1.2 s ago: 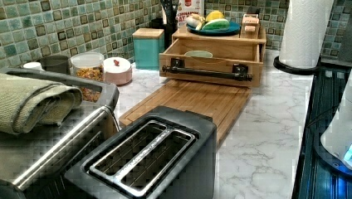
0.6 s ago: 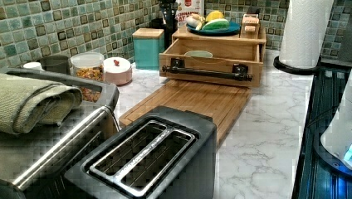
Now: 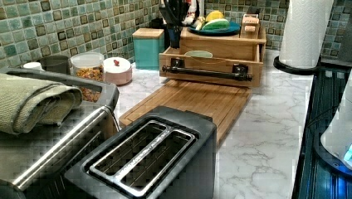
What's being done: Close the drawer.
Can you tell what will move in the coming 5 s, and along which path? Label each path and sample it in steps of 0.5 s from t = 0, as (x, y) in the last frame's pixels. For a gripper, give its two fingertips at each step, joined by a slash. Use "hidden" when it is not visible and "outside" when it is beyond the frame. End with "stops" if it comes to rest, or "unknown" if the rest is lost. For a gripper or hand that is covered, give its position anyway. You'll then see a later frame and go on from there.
wooden drawer with black handle: (212, 62) (212, 62) (212, 62) (212, 62) (212, 61) (213, 60) (214, 57) (216, 53) (217, 50) stops
black robot gripper: (175, 48)/(173, 45) (181, 63)/(179, 60) (183, 76)/(181, 74) (199, 91)/(197, 89) (204, 91)/(202, 89) (206, 86)/(204, 84) (207, 80)/(205, 78) (208, 73)/(207, 71) (211, 68)/(210, 66) (213, 63)/(212, 62) (213, 63)/(212, 62)

